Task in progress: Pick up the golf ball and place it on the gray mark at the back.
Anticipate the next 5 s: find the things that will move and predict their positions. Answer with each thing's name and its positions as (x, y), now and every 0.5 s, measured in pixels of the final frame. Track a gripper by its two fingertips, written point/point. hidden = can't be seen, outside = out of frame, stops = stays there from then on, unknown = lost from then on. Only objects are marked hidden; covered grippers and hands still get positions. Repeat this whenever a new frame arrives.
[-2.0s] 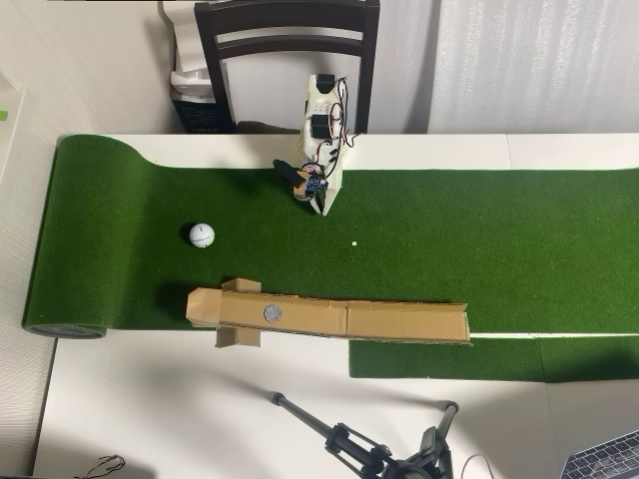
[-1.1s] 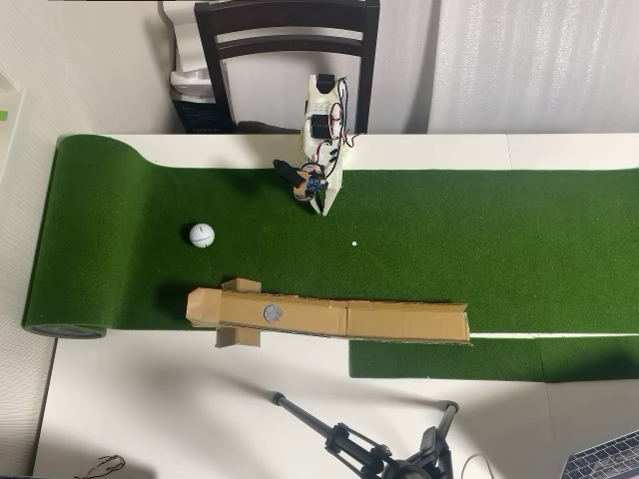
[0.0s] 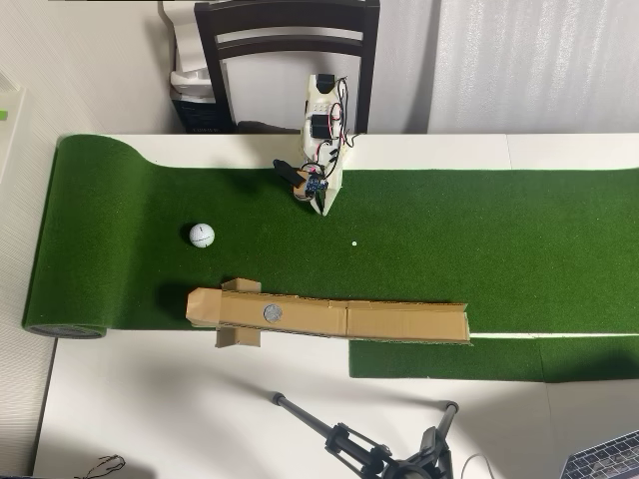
gripper: (323, 213)/(323, 213) (330, 214)/(323, 213) (325, 200)/(292, 199) (284, 206)/(244, 199) (261, 217)/(216, 209) (234, 225)/(193, 217) (227, 213)/(187, 203) (231, 226)/(186, 219) (227, 228)/(185, 220) (228, 231)/(186, 228) (209, 226)/(167, 220)

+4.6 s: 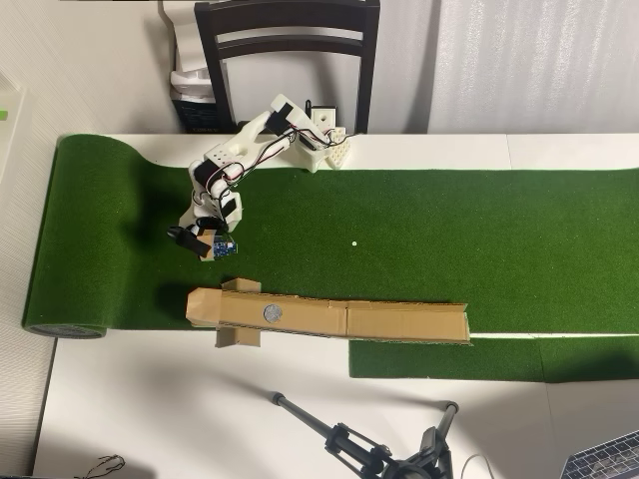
gripper: (227, 232)/(184, 229) (206, 221)/(164, 213) (211, 222)/(176, 216) (215, 229)/(179, 223) (223, 235)/(186, 230) (223, 240)/(185, 234) (222, 244)/(184, 238) (228, 244)/(192, 241) (217, 248)/(178, 248) (219, 250)/(181, 252) (217, 244)/(179, 246)

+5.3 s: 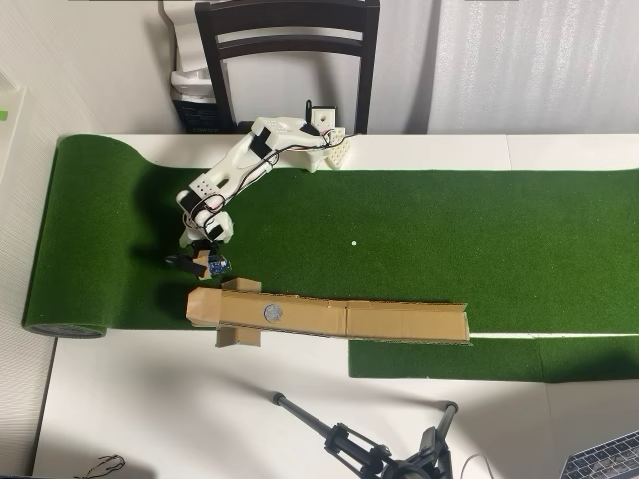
white golf ball: hidden hidden (204, 236) (204, 236) (206, 235) hidden hidden (240, 262) (274, 284) (279, 295) (284, 305)
gripper: (222, 243)/(185, 245) (223, 242)/(186, 246) (219, 235)/(182, 238) (221, 234)/(189, 237) (219, 235)/(197, 236) (222, 238)/(199, 240) (222, 245)/(196, 243) (254, 272)/(226, 268) (295, 298)/(266, 297) (304, 316)/(277, 315) (306, 317)/(280, 317)

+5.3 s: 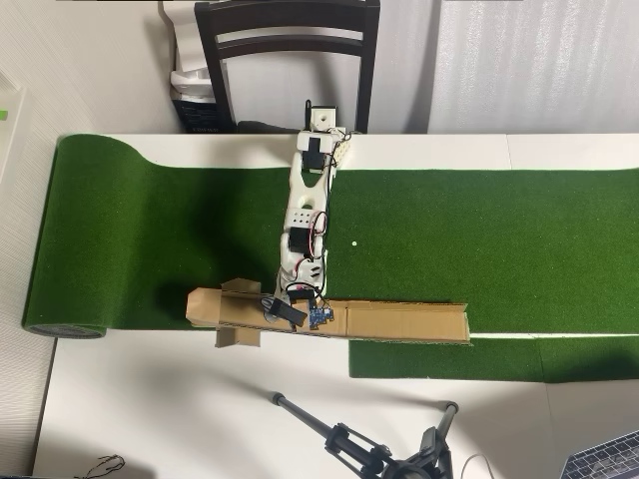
white golf ball: (287, 311) (284, 313) (283, 312) (328, 317) (445, 327) (561, 332) hidden hidden hidden hidden hidden
gripper: (306, 317)/(280, 317) (298, 323)/(272, 323) (299, 324)/(273, 323) (300, 322)/(259, 323) (300, 319)/(253, 325) (295, 313)/(247, 318) (291, 308)/(242, 312) (294, 232)/(232, 226) (300, 128)/(239, 106) (314, 116)/(261, 96) (306, 172)/(257, 158)

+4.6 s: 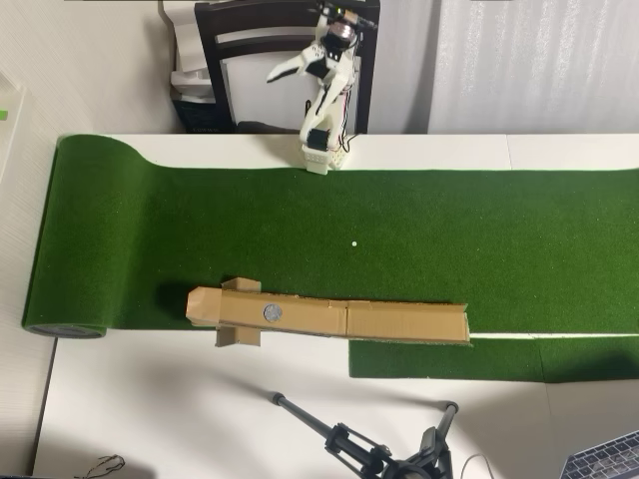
gripper: (314, 121)/(263, 101) (306, 183)/(257, 171) (324, 215)/(278, 215) (334, 223)/(289, 227) (332, 227)/(290, 230) (332, 230)/(309, 231) (332, 217)/(329, 217) stops

